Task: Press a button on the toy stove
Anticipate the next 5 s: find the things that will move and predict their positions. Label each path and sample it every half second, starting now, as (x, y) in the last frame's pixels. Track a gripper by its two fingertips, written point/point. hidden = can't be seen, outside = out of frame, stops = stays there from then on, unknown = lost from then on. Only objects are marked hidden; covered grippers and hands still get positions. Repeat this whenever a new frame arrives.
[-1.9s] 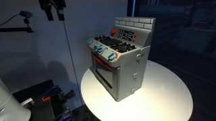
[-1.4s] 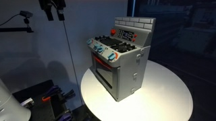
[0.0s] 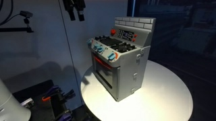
black robot gripper: (73, 20)/(82, 21) (88, 22)/(96, 23) (102, 24)/(110, 26) (113, 26)/(121, 28) (116, 28)/(125, 30) (119, 30)/(127, 33) (125, 33)/(132, 37) (129, 34)/(135, 38) (132, 36)/(136, 39) (134, 37)/(138, 40) (136, 38)/(139, 40)

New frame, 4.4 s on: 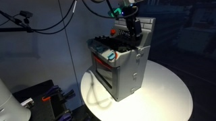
black robot gripper: (133, 37)/(138, 40) (136, 38)/(139, 40) (137, 38)/(139, 40) (138, 39)/(140, 40) (139, 40)/(140, 41) (139, 40)/(140, 41) stops

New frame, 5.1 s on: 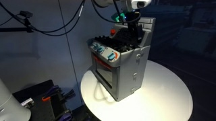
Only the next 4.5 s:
black robot gripper: (138, 42)/(139, 43) (137, 41)/(138, 42) (138, 40)/(139, 41) (138, 40)/(139, 41) (138, 40)/(140, 41) (139, 40)/(140, 41) (139, 40)/(141, 41) (136, 40)/(138, 41) (133, 40)/(134, 41) (129, 41)/(130, 42)

